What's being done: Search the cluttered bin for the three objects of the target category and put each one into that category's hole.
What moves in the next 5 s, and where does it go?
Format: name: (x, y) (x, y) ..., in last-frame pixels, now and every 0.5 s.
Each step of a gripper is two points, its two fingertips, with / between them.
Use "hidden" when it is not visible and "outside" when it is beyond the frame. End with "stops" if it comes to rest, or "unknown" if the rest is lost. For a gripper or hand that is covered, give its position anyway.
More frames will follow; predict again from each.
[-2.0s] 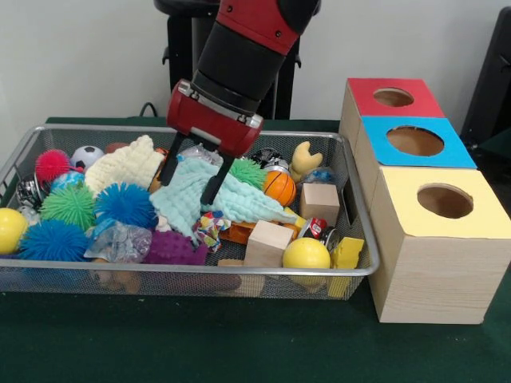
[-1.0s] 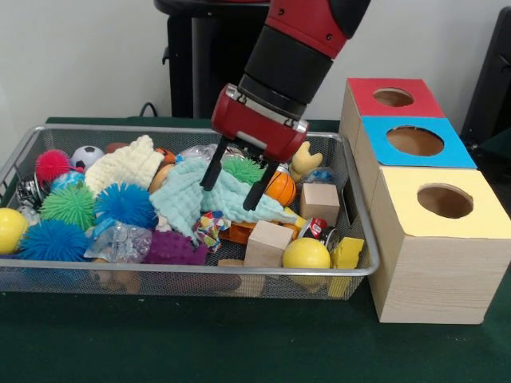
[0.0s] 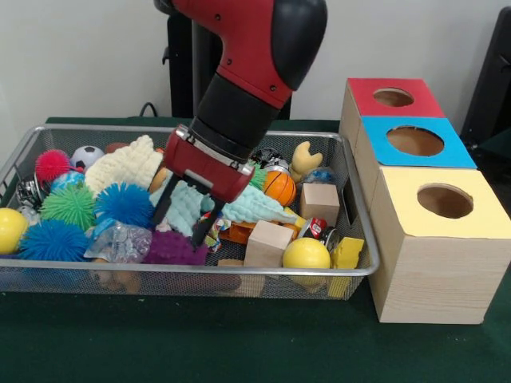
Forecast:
gripper: (182, 238)/(152, 222) (241, 244)/(211, 229) (246, 246)/(217, 230) (186, 248)/(156, 230) (180, 236)/(152, 218) (203, 225)/(177, 209) (203, 228)/(177, 212) (193, 243)/(168, 227) (201, 252)/(175, 236) (208, 258)/(183, 243) (210, 254)/(184, 239)

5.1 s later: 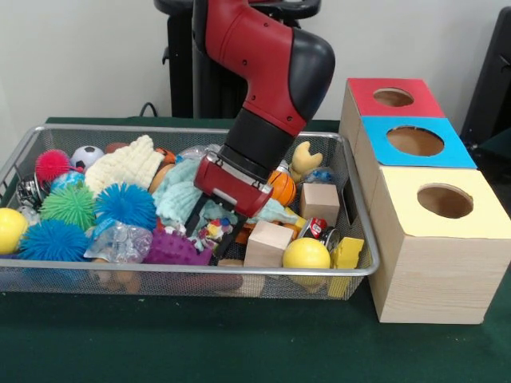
multicolored crumpled paper: (215, 234) (218, 238) (221, 240) (225, 240) (234, 224) (246, 203) (262, 180) (297, 141) (336, 102) (347, 97) (363, 96)
gripper: (210, 251)/(185, 236) (214, 240)/(206, 236) (215, 239)/(215, 239) (219, 239)/(219, 239) (235, 211)/(235, 211) (249, 179)/(249, 179) (259, 157)/(259, 157) (290, 126)/(290, 126) (334, 91)/(334, 91) (341, 84)/(341, 84) (349, 77)/(349, 77)

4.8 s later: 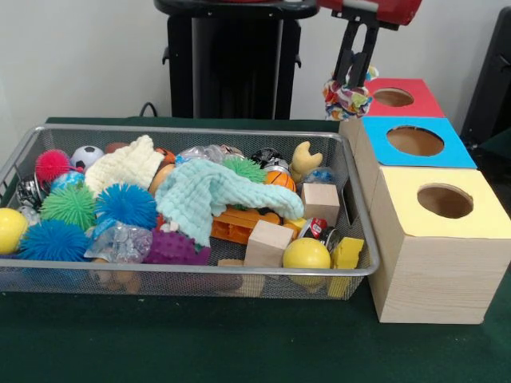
multicolored crumpled paper: (349, 97) (377, 94) (415, 97) (444, 105) (469, 122) (490, 137) (504, 148) (502, 167) (484, 167) (453, 157) (435, 156)
gripper: (340, 81)/(340, 81) (366, 73)/(366, 73) (405, 71)/(405, 71) (430, 82)/(430, 82) (456, 100)/(456, 100) (487, 117)/(487, 117) (503, 129)/(503, 129) (500, 147)/(500, 147) (480, 152)/(480, 152) (457, 148)/(457, 148) (439, 148)/(439, 148)

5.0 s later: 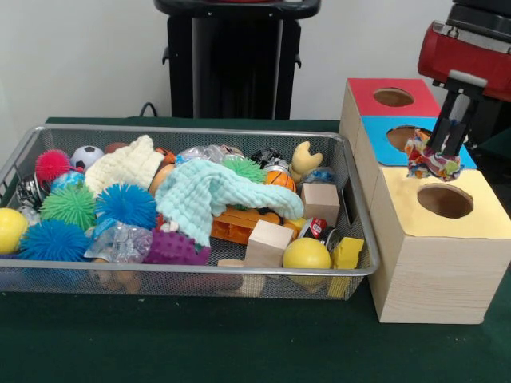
multicolored crumpled paper: (434, 156) (429, 156) (430, 161) (431, 170) (431, 178) (431, 185) (424, 191) (416, 192) (414, 190) (419, 187) (439, 185)
gripper: (436, 148)/(436, 148) (430, 146)/(430, 146) (431, 147)/(431, 147) (431, 161)/(431, 161) (430, 164)/(430, 164) (434, 170)/(434, 170) (424, 179)/(424, 179) (411, 189)/(411, 189) (406, 193)/(406, 193) (417, 192)/(417, 192) (456, 189)/(456, 189)

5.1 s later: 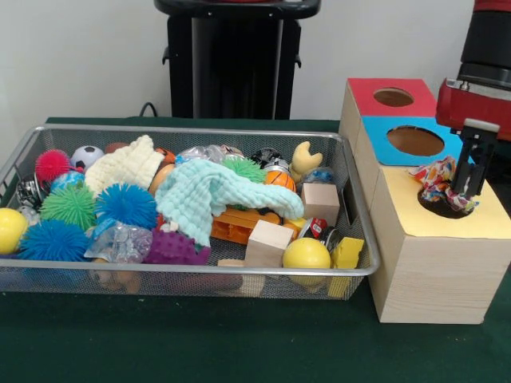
multicolored crumpled paper: (443, 185) (442, 187) (439, 191) (441, 195) (444, 207) hidden hidden hidden hidden hidden hidden
gripper: (458, 189)/(458, 189) (453, 195)/(453, 195) (442, 210)/(442, 210) (434, 220)/(434, 220) (425, 229)/(425, 229) (416, 240)/(416, 240) (418, 250)/(417, 250) (425, 252)/(416, 249) (428, 253)/(416, 250) stops

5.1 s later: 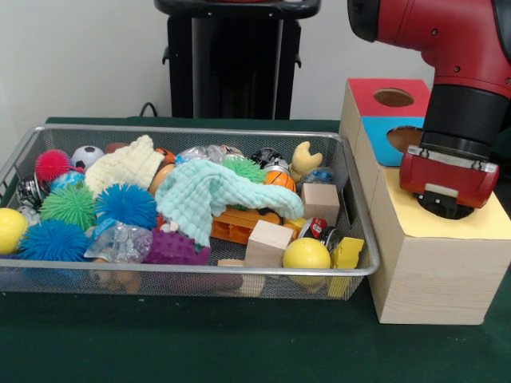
gripper: (425, 253)/(422, 252) (429, 253)/(429, 253) (429, 253)/(429, 253) (429, 238)/(429, 238) (442, 210)/(442, 210) (456, 189)/(456, 189) (460, 181)/(460, 181) (459, 174)/(459, 174) (417, 134)/(417, 134) (319, 95)/(319, 95) (154, 76)/(154, 76)

